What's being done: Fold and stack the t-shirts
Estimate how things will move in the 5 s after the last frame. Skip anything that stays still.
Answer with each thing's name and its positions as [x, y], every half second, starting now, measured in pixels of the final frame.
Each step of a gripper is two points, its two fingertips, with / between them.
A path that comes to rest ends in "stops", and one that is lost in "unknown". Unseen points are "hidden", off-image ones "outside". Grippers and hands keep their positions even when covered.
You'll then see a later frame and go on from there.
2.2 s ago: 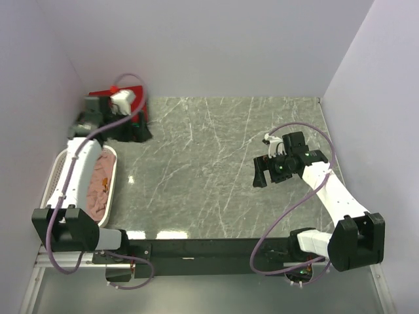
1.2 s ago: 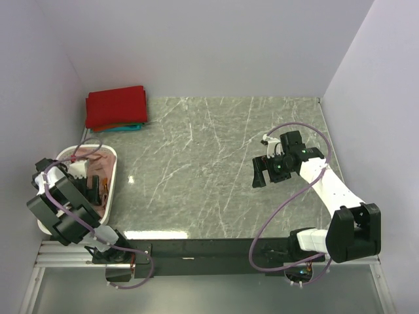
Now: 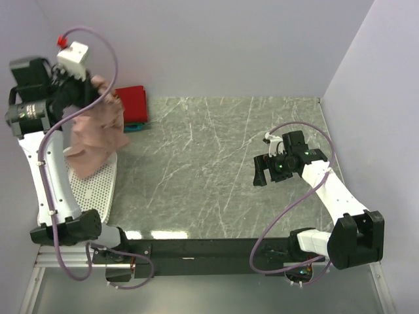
pink t-shirt with pixel print: [97, 131] [209, 116] [234, 166] [232, 178] [232, 178] [237, 161] [231, 165] [223, 189] [223, 189] [223, 189] [223, 182]
robot's left gripper: [96, 90]/[99, 91] [193, 67]/[195, 69] [175, 116]/[189, 126] [177, 160]/[186, 172] [195, 166]/[205, 174] [186, 132]/[186, 132] [152, 175]/[152, 175] [173, 135]/[181, 149] [204, 166]/[210, 175] [210, 174]/[215, 180] [211, 170]/[211, 170]
robot's right gripper: [254, 183]/[271, 179] [262, 178]/[280, 176] [276, 174]/[295, 174] [272, 183]/[287, 180] [269, 180]/[285, 181] [279, 155]/[279, 155] [294, 175]/[294, 175] [290, 183]/[290, 183] [287, 181]/[287, 181] [287, 177]/[287, 177] [287, 174]/[287, 174]

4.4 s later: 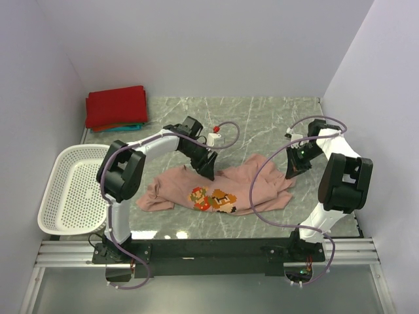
pink t-shirt with pixel print: [223, 189] [223, 189] [223, 151] [238, 184] [241, 190] [239, 187] [234, 178] [236, 184] stops
robot's left gripper: [210, 174]/[214, 180] [212, 176]/[212, 176] [191, 139]/[191, 139] [165, 201]/[162, 212] [166, 168]/[174, 174] [169, 174]/[171, 174] [169, 141]/[169, 141] [150, 196]/[152, 211] [148, 177]/[154, 181] [149, 182]/[155, 186] [151, 183]/[152, 183]
robot's right gripper: [287, 178]/[287, 178] [287, 176]/[287, 176] [297, 155]/[297, 155] [301, 178]/[305, 177] [284, 148]/[295, 146] [270, 148]/[279, 147] [279, 150]/[279, 150] [286, 168]/[288, 168] [282, 146]/[290, 145] [267, 141]/[277, 139] [261, 142]/[270, 140]

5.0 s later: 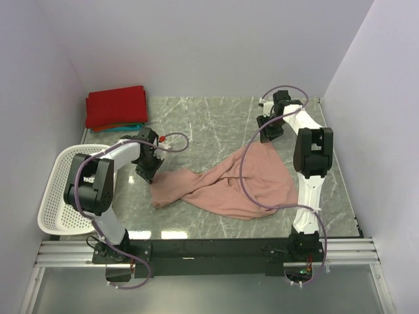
pink t-shirt with pixel print: [236, 184] [234, 183] [229, 181] [228, 179] [228, 179] [228, 179] [228, 179] [228, 178] [229, 171] [220, 139] [209, 96]
robot's left gripper: [152, 183]/[152, 183] [150, 173]/[150, 173] [151, 151]/[151, 151] [154, 146]/[154, 146] [155, 148]/[155, 148] [155, 148]/[155, 148] [155, 148]/[155, 148] [154, 149]/[154, 149] [148, 141]/[148, 141] [128, 91]/[128, 91] [76, 53]/[76, 53]
robot's right gripper: [261, 142]/[268, 140] [267, 142]/[267, 142] [287, 152]/[287, 152] [285, 146]/[294, 141] [283, 153]/[288, 145] [283, 161]/[286, 154] [283, 160]/[287, 153] [282, 155]/[283, 152] [286, 142]/[286, 142] [295, 110]/[295, 110] [339, 82]/[339, 82]

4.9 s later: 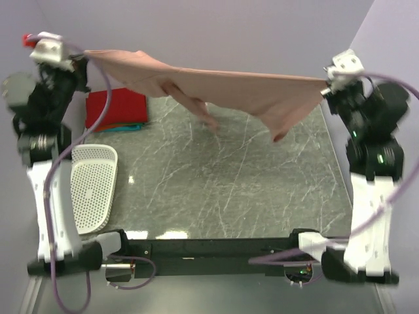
pink t-shirt with pixel print: [213, 90] [184, 137] [228, 195] [215, 199] [213, 170] [214, 168] [215, 167] [217, 170] [219, 175] [219, 175] [216, 170]
robot's left gripper: [86, 54]/[86, 54] [13, 67]/[13, 67] [99, 107]/[99, 107] [155, 130]/[155, 130] [158, 91]/[163, 94] [143, 121]/[154, 126] [157, 163]/[160, 165] [160, 193]/[161, 194] [159, 114]/[166, 118] [162, 155]/[166, 156] [153, 145]/[156, 146]
robot's right gripper: [332, 80]/[332, 80] [389, 99]/[389, 99] [331, 107]/[331, 107] [289, 145]/[289, 145] [288, 121]/[292, 117] [286, 143]/[296, 135] [287, 175]/[290, 173] [294, 175]/[297, 172] [287, 158]/[290, 156] [287, 179]/[289, 178] [288, 174]/[293, 170]

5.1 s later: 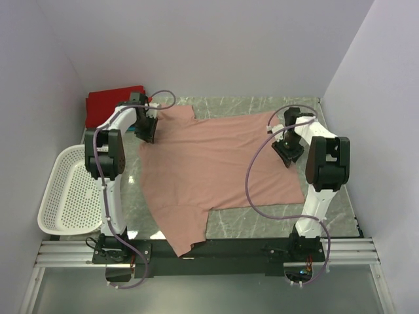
robot's left gripper: [149, 142]/[154, 143] [145, 146]/[151, 148] [145, 179]/[150, 181] [143, 185]/[151, 189] [154, 107]/[166, 111] [154, 113]/[166, 115] [154, 116]/[165, 118] [152, 120]/[164, 122] [151, 120]/[161, 122] [153, 121]/[162, 122] [159, 119]/[169, 121]
robot's right gripper: [287, 167]/[293, 162] [289, 174]/[293, 171] [295, 196]/[299, 192] [297, 204]/[303, 198] [280, 128]/[291, 125] [277, 112]/[288, 112] [271, 119]/[284, 115] [273, 123]/[282, 119] [275, 122]/[275, 122] stops

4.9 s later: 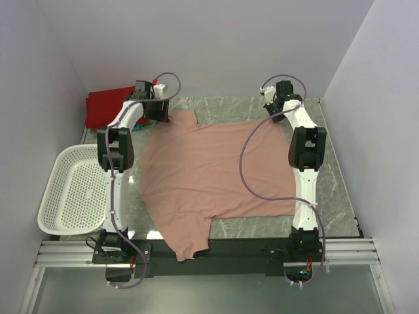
pink t-shirt with pixel print: [216, 176] [216, 176] [216, 174] [217, 172] [217, 177] [219, 186] stops
robot's left gripper: [159, 119]/[169, 121] [163, 115]/[168, 115] [165, 109]/[165, 109] [162, 106]/[162, 106] [157, 121]/[157, 121] [159, 160]/[159, 160] [160, 179]/[164, 185] [168, 146]/[175, 152] [176, 150]/[182, 156] [182, 158]/[182, 158] [199, 180]/[200, 185]
robot's right gripper: [274, 122]/[274, 122] [273, 122]/[273, 122] [277, 116]/[277, 116] [281, 115]/[281, 115] [287, 121]/[287, 121] [286, 144]/[286, 144] [287, 149]/[287, 149] [288, 141]/[292, 138] [285, 145]/[290, 142] stops

